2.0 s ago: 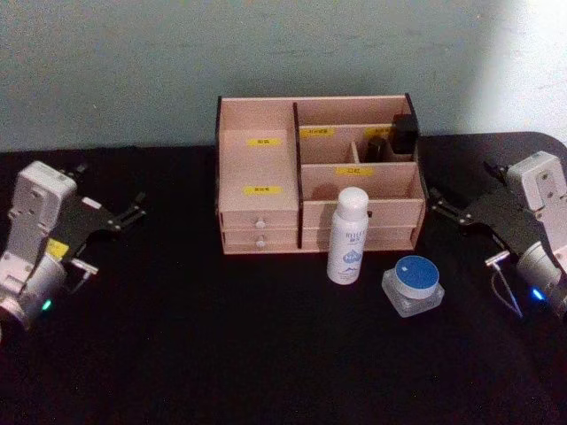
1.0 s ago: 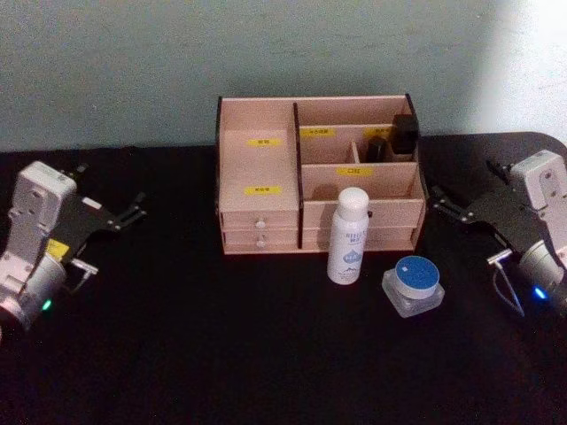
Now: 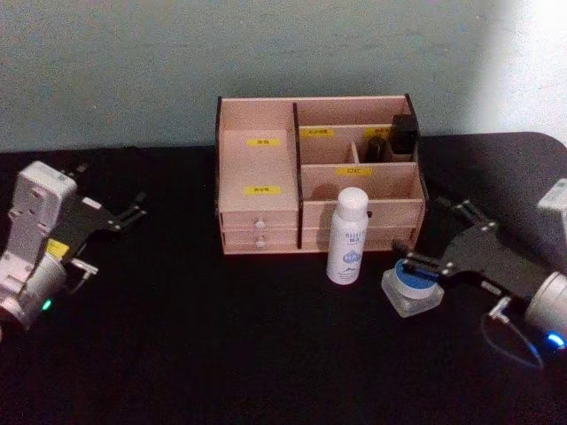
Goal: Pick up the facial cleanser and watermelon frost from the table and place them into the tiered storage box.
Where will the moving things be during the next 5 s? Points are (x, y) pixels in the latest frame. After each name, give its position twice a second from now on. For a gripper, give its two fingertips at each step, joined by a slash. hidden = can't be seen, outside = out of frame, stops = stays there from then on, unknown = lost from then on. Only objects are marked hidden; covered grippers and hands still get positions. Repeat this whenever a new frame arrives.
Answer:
white spray bottle: (348, 236) (348, 236) (348, 236) (348, 236) (348, 236) (348, 236) (349, 236) (350, 234) (353, 196) (357, 149) (361, 102)
robot's right gripper: (399, 239)/(441, 199) (354, 257)/(391, 217) (339, 250)/(375, 212) (332, 239)/(369, 204) (331, 238)/(368, 205) (331, 238)/(368, 205) (336, 232)/(361, 210) (338, 231)/(359, 211) (339, 214)/(360, 192) (346, 133)/(371, 113) (348, 98)/(375, 81)

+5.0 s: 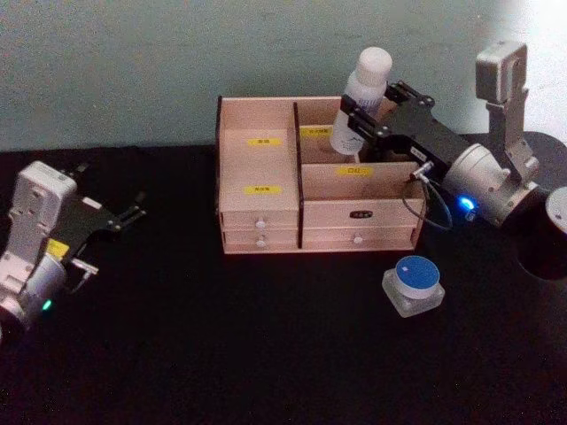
white spray bottle: (361, 102) (352, 107) (344, 113) (339, 126) (338, 135) (338, 138) stops
robot's right gripper: (348, 98)/(375, 81) (341, 96)/(367, 80) (331, 107)/(356, 91) (327, 120)/(352, 105) (325, 130)/(349, 115) (326, 133)/(350, 118) (326, 132)/(350, 118) (326, 132)/(350, 118) (320, 137)/(357, 114) (319, 137)/(359, 112) (343, 137)/(384, 109)

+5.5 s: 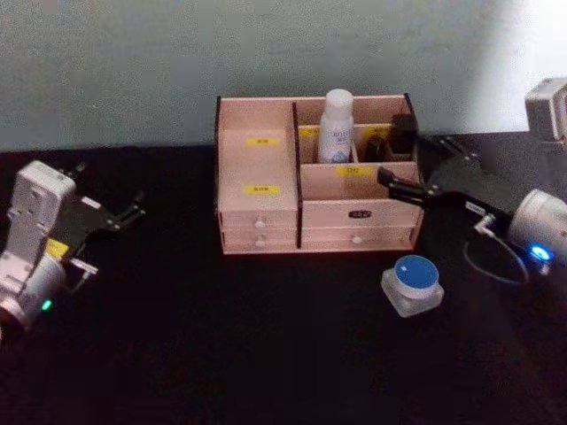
clear cream jar with blue lid: (413, 286) (413, 286) (413, 286) (413, 286) (413, 286) (413, 286) (412, 286) (412, 286) (411, 282) (398, 257) (362, 214)
robot's right gripper: (383, 171)/(423, 139) (405, 221)/(443, 189) (405, 259)/(442, 227) (401, 278)/(438, 246) (399, 288)/(434, 256) (398, 289)/(433, 257) (398, 289)/(433, 257) (402, 283)/(427, 261) (402, 283)/(427, 261) (396, 256)/(421, 233) (354, 207)/(377, 183)

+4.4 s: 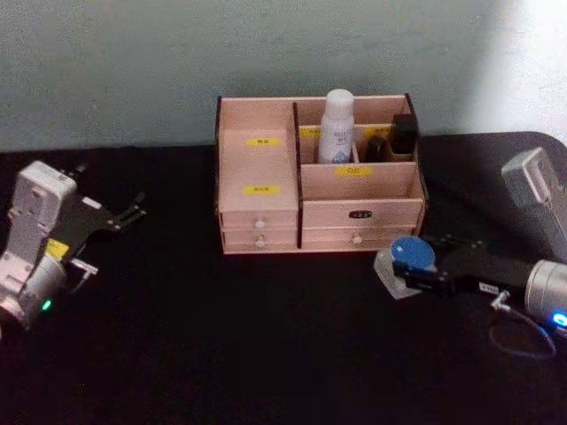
clear cream jar with blue lid: (406, 267) (369, 218) (332, 198) (294, 179) (270, 166) (263, 163) stops
robot's right gripper: (398, 263)/(423, 240) (362, 213)/(385, 189) (314, 185)/(337, 161) (280, 170)/(304, 147) (261, 160)/(284, 137) (254, 158)/(277, 136) (253, 153)/(277, 133) (255, 152)/(279, 133) (254, 153)/(279, 133) (250, 158)/(284, 130) (257, 148)/(292, 118)

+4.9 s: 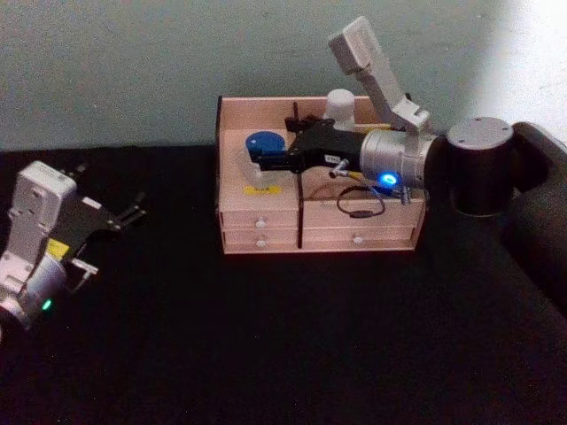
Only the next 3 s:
robot's right gripper: (252, 153)/(287, 123) (295, 162)/(329, 131) (400, 141)/(446, 117) (470, 178)/(526, 162) (472, 192)/(528, 178) stops

